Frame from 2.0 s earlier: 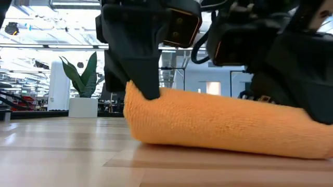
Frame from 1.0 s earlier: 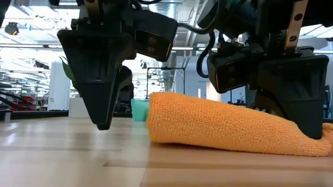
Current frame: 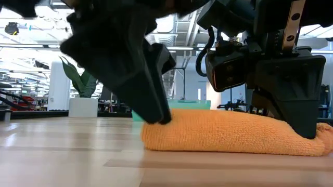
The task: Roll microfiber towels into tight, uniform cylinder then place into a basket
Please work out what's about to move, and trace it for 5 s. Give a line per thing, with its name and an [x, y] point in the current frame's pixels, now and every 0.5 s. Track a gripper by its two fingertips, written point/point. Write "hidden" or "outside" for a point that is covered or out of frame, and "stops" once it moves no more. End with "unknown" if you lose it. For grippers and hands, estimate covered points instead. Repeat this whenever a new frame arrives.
orange microfiber towel: [237, 132] [237, 133] [229, 133] [227, 128] [222, 122] [221, 125] [221, 128] stops
robot's left gripper: [170, 119]/[161, 117] [167, 124]/[165, 125] [155, 131]/[155, 131] [151, 132]/[152, 132] [149, 133]/[149, 134] [151, 132]/[152, 133] [152, 133]/[153, 133] [156, 132]/[156, 132] [173, 99]/[171, 100] [213, 100]/[214, 101] [193, 132]/[194, 134]
robot's right gripper: [302, 137]/[301, 138] [302, 136]/[301, 138] [295, 135]/[292, 142] [301, 108]/[294, 122] [304, 67]/[291, 79] outside [251, 90]/[241, 102] [258, 122]/[249, 129] [259, 129]/[251, 135] stops

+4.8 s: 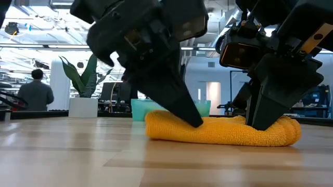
orange microfiber towel: [223, 130] [221, 130] [219, 130] [219, 128] [219, 127] [219, 127] [219, 127] [218, 127] [217, 127] [215, 127] [213, 127]
robot's left gripper: [201, 123]/[202, 124] [183, 141]/[184, 142] [182, 143]/[185, 143] [180, 144]/[185, 144] [183, 143]/[187, 142] [186, 140]/[190, 140] [188, 139]/[192, 139] [190, 136]/[195, 136] [190, 137]/[194, 137] [190, 136]/[193, 138] [190, 132]/[194, 137]
robot's right gripper: [260, 130]/[251, 136] [259, 129]/[254, 137] [266, 121]/[255, 138] [273, 77]/[261, 91] [303, 39]/[275, 44] [292, 15]/[261, 24] [281, 93]/[243, 79] [266, 134]/[238, 118] [252, 149]/[234, 135] [244, 145]/[240, 142] [245, 145]/[242, 143]

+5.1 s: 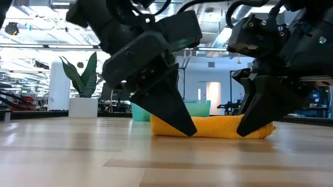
orange microfiber towel: [212, 127] [212, 125] [212, 125] [217, 126] [221, 128] [226, 129] [229, 128] [231, 127] [229, 127] [227, 129] [225, 130]
robot's left gripper: [190, 128]/[192, 135] [173, 101]/[172, 114] [171, 124]/[169, 137] [171, 137]/[171, 138] [158, 149]/[158, 148] [143, 147]/[143, 145] [144, 151]/[140, 141] [136, 123]/[132, 117] [187, 57]/[182, 48] [189, 109]/[186, 108] [168, 140]/[168, 141]
robot's right gripper: [245, 145]/[243, 143] [246, 145]/[243, 143] [246, 145]/[243, 143] [258, 136]/[254, 135] [299, 116]/[294, 120] [293, 137]/[291, 142] [294, 136]/[293, 142] [285, 132]/[284, 138] [276, 129]/[276, 134] [275, 129]/[275, 134] [264, 130]/[264, 136]

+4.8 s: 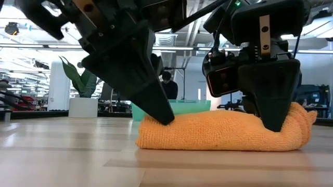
orange microfiber towel: [225, 130] [224, 130] [222, 129] [220, 128] [219, 127] [219, 127] [220, 130] [231, 129] [236, 128] stops
robot's left gripper: [172, 123]/[169, 123] [165, 147]/[165, 148] [160, 151]/[161, 151] [159, 152]/[161, 152] [161, 151]/[163, 151] [164, 150]/[167, 149] [166, 148]/[169, 148] [182, 139]/[183, 141] [186, 132]/[188, 135] [189, 111]/[191, 115] [212, 74]/[214, 77]
robot's right gripper: [270, 130]/[270, 135] [262, 126]/[264, 142] [265, 113]/[266, 138] [265, 99]/[265, 116] [279, 21]/[257, 45] [262, 67]/[251, 73] [260, 108]/[258, 109] [269, 120]/[268, 120] [266, 128]/[266, 128] stops

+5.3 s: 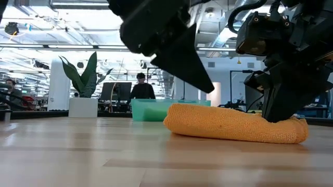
robot's left gripper: [211, 86]/[213, 88] [215, 96]/[215, 96] [213, 113]/[213, 113] [199, 134]/[199, 134] [192, 152]/[192, 152] [193, 151]/[193, 151] [193, 152]/[193, 152] [193, 152]/[193, 152] [193, 152]/[193, 152] [193, 152]/[193, 152] [197, 149]/[200, 150]
robot's right gripper: [268, 130]/[267, 130] [267, 130]/[267, 130] [267, 130]/[267, 130] [269, 130]/[265, 130] [265, 127]/[256, 128] [270, 75]/[259, 80] [309, 5]/[288, 13] [297, 14]/[278, 20] [317, 102]/[270, 90] [276, 144]/[251, 128] [272, 149]/[253, 138]

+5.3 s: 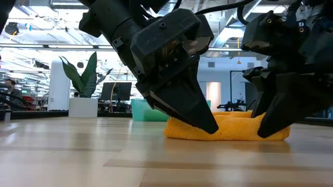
orange microfiber towel: [228, 126] [227, 125] [227, 124] [227, 124] [227, 124] [228, 124] [228, 124] [264, 124] [258, 124] [260, 124] [262, 124]
robot's left gripper: [198, 147]/[204, 150] [195, 127]/[197, 133] [135, 84]/[131, 94] [114, 87]/[110, 97] [172, 91]/[167, 100] [186, 115]/[184, 125] [175, 140]/[174, 147] [181, 142]/[181, 140] [168, 138]/[169, 134] [170, 142]/[171, 138] [148, 155]/[142, 147]
robot's right gripper: [266, 146]/[257, 141] [264, 145]/[261, 143] [265, 145]/[261, 143] [266, 146]/[263, 144] [268, 146]/[264, 144] [268, 146]/[264, 145] [272, 145]/[268, 144] outside outside [327, 116]/[323, 122] outside/[329, 131]

